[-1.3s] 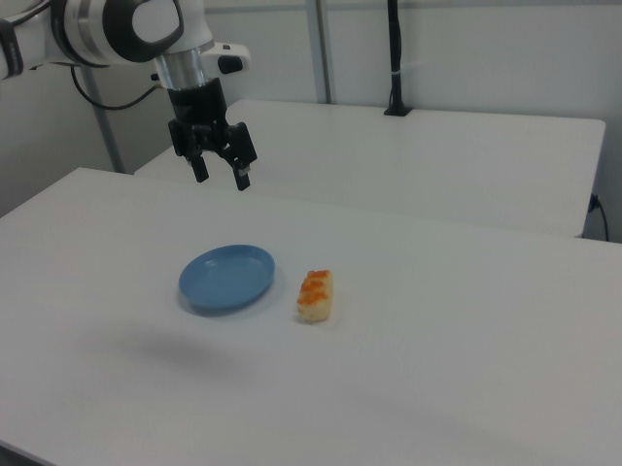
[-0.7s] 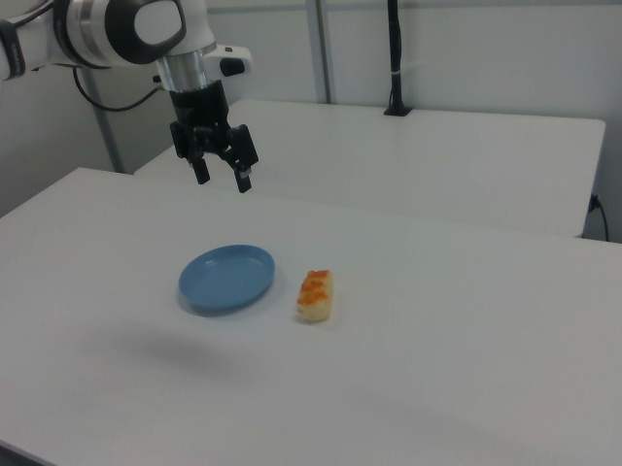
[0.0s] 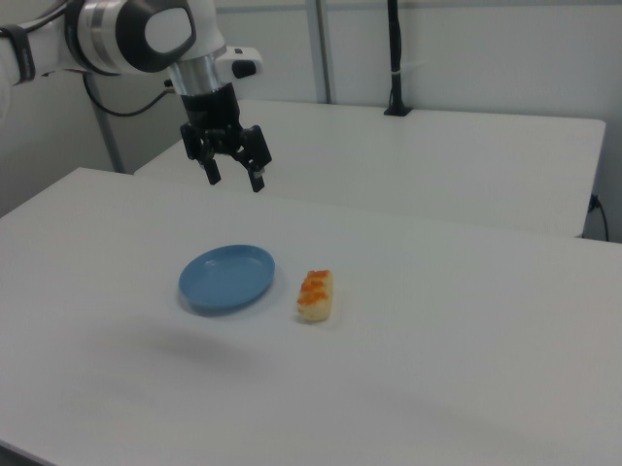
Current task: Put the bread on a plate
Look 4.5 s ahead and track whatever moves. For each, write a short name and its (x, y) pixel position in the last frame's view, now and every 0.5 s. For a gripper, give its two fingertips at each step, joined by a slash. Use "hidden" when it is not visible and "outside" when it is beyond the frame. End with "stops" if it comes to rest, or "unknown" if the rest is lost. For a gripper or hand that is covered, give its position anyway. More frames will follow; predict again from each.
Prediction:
golden bread roll: (315, 295) (315, 295) (315, 295) (314, 294) (308, 286) (302, 279) (283, 273) (249, 271) (227, 269) (227, 270)
gripper: (259, 190)/(219, 184) (292, 215)/(254, 207) (312, 263)/(273, 257) (335, 290)/(292, 286) (344, 299)/(306, 295) (333, 297)/(311, 290) (284, 265)/(263, 259) (246, 272)/(226, 266) (242, 272)/(220, 266) (242, 248)/(210, 239)

